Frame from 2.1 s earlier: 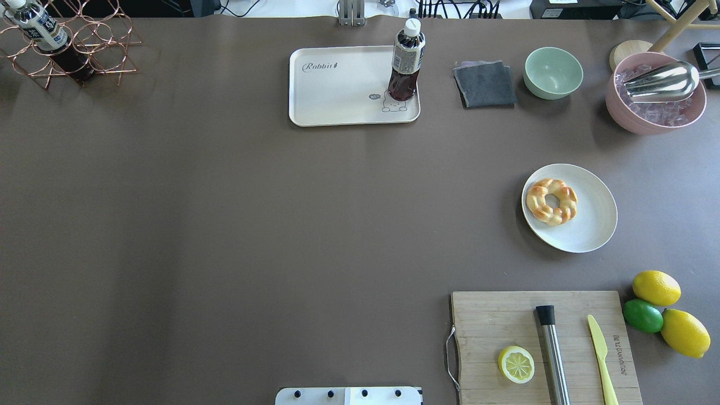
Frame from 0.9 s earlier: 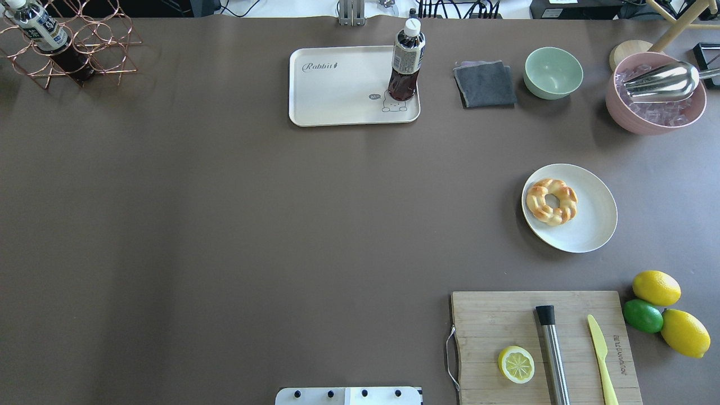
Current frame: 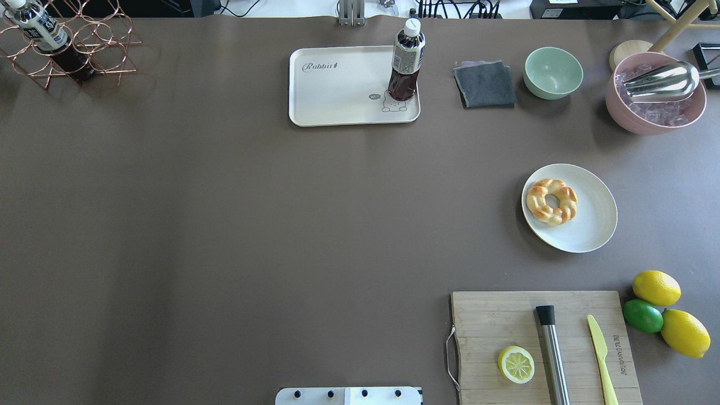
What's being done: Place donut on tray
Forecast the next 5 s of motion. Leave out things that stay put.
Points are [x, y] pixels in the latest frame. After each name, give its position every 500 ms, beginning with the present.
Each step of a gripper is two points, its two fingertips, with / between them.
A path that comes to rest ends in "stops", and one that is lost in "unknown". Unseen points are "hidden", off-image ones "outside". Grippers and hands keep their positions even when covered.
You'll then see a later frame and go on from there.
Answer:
white round plate: [569, 208] [569, 208] [569, 208] [569, 208] [569, 208] [569, 208] [569, 208] [569, 208] [566, 206] [545, 196] [495, 184]
golden twisted donut: [552, 201] [552, 201] [552, 201] [552, 201] [552, 201] [552, 201] [552, 201] [552, 201] [549, 199] [529, 189] [479, 177]
robot's right gripper: outside outside outside outside outside [649, 192]/[684, 188] [607, 196]/[640, 193] [592, 201]/[621, 198] [598, 202]/[614, 200] [587, 188]/[589, 188] [541, 182]/[542, 182]

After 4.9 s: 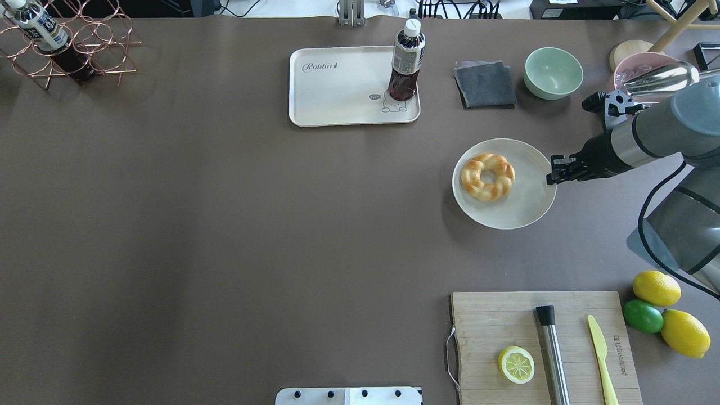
white round plate: [504, 183] [449, 188] [394, 190] [358, 194] [344, 199] [336, 204] [332, 206] [329, 205] [327, 168] [321, 91] [326, 62]
golden twisted donut: [488, 177] [433, 179] [380, 179] [346, 184] [332, 187] [324, 191] [319, 193] [319, 192] [318, 158] [313, 87] [316, 59]
robot's left gripper: outside [18, 170]/[59, 170] [163, 194]/[205, 182] [234, 221]/[275, 206] [253, 226]/[292, 210] [265, 229]/[292, 217] [273, 234]/[292, 225] [283, 228]/[285, 227] [280, 195]/[283, 194] [286, 123]/[287, 121] [299, 92]/[300, 91]
robot's right gripper: [548, 181]/[549, 181] [496, 190]/[498, 190] [436, 193]/[438, 194] [408, 203]/[410, 203] [392, 211]/[394, 212] [387, 213]/[389, 214] [381, 217]/[382, 218] [379, 218]/[382, 219] [386, 200]/[413, 212] [427, 192]/[468, 208] [459, 193]/[500, 207]

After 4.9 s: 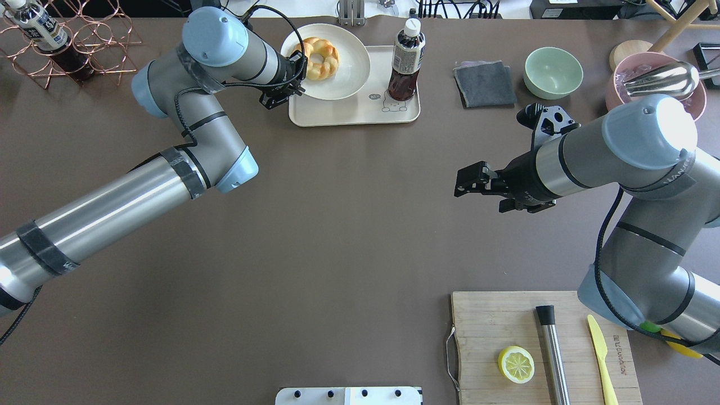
white round plate: [325, 62] [332, 64] [340, 76] stops
golden twisted donut: [315, 58] [323, 62] [332, 75] stops
robot's left gripper: [297, 94]/[298, 93] [307, 94]/[308, 93] [311, 103]/[315, 97] [290, 112]/[307, 94] [195, 105]/[218, 92] [15, 140]/[41, 140] outside outside stops
robot's right gripper: [456, 193]/[497, 207] [468, 195]/[509, 207] [471, 195]/[512, 206] [495, 181]/[536, 191] [562, 155]/[601, 161] [641, 142]/[679, 143] [719, 145]/outside outside outside stops

